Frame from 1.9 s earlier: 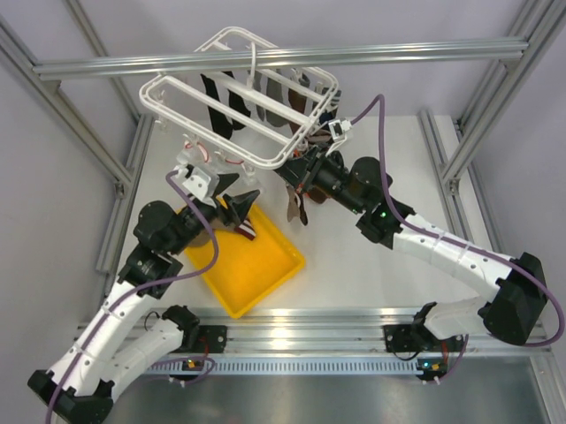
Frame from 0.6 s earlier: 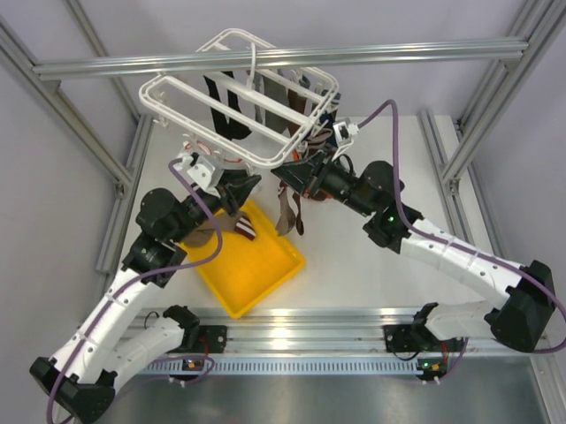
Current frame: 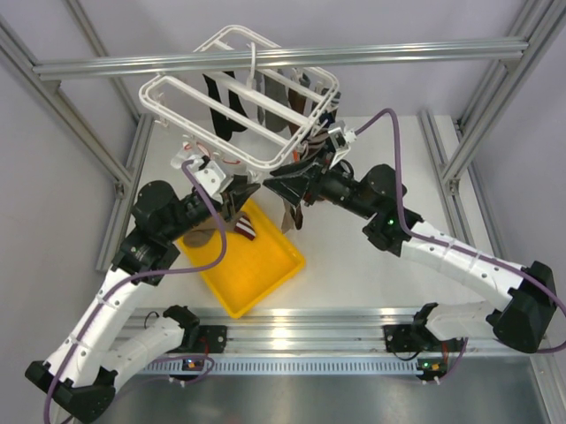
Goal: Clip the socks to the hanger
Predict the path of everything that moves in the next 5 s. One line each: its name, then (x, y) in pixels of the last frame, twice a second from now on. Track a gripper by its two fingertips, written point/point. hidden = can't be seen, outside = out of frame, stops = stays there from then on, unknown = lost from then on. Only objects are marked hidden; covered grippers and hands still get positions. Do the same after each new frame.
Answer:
brown sock with maroon striped cuff: (218, 228) (218, 228) (218, 228) (218, 228) (218, 228) hidden (218, 228) (218, 228) hidden (219, 231) (223, 242)
white plastic clip hanger: (242, 98) (241, 96) (238, 95) (231, 95) (223, 95) (221, 95) (220, 95) stops
robot's left gripper: (255, 179)/(259, 183) (260, 180)/(264, 185) (258, 180)/(262, 185) (243, 185)/(260, 205) (241, 232)/(248, 251) (233, 230)/(236, 246) (221, 220)/(225, 232) (227, 228)/(227, 228) (238, 232)/(238, 236) (216, 224)/(220, 240) (220, 224)/(220, 224)
robot's right gripper: (263, 181)/(270, 171) (252, 179)/(264, 172) (259, 173)/(260, 172) (261, 170)/(262, 169) (267, 163)/(268, 163) stops

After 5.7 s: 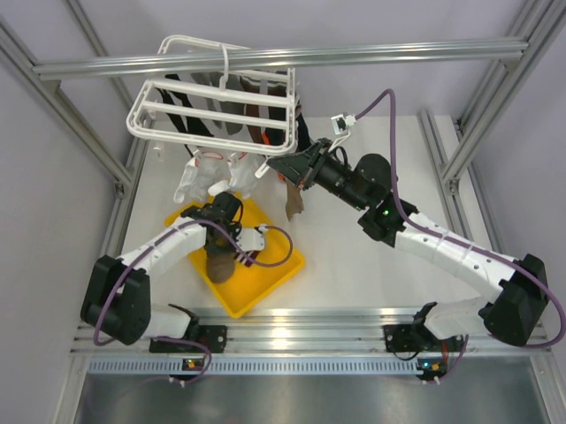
brown sock with maroon striped cuff: (227, 257) (228, 259) (229, 260) (231, 263) (243, 270) (259, 263) (257, 217) (245, 212) (257, 213) stops
robot's left gripper: (216, 247)/(216, 247) (219, 242)/(218, 259) (238, 246)/(237, 262) (245, 253)/(245, 256) (263, 265)/(263, 265) (266, 241)/(266, 241) (246, 197)/(246, 197) (242, 184)/(242, 184) (252, 182)/(252, 182) stops

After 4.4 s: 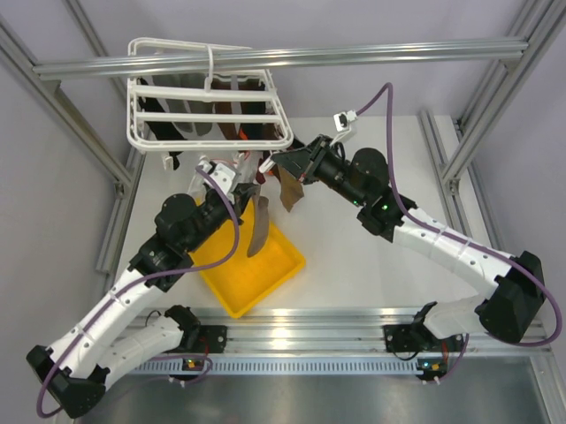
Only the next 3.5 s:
brown sock with maroon striped cuff: (260, 215) (258, 213) (264, 211) (264, 210) (268, 205) (279, 190) (258, 199) (255, 198)
robot's left gripper: (255, 185)/(255, 185) (254, 183)/(254, 183) (259, 180)/(259, 180) (261, 177)/(261, 177) (263, 177)/(266, 179) (251, 173)/(278, 197) (233, 203)/(259, 226) (203, 220)/(229, 243)
robot's right gripper: (274, 155)/(275, 155) (275, 155)/(276, 155) (273, 154)/(274, 154) (273, 154)/(274, 154) (270, 155)/(277, 155) (290, 138)/(300, 140) (315, 133)/(330, 134) (345, 174)/(375, 166)

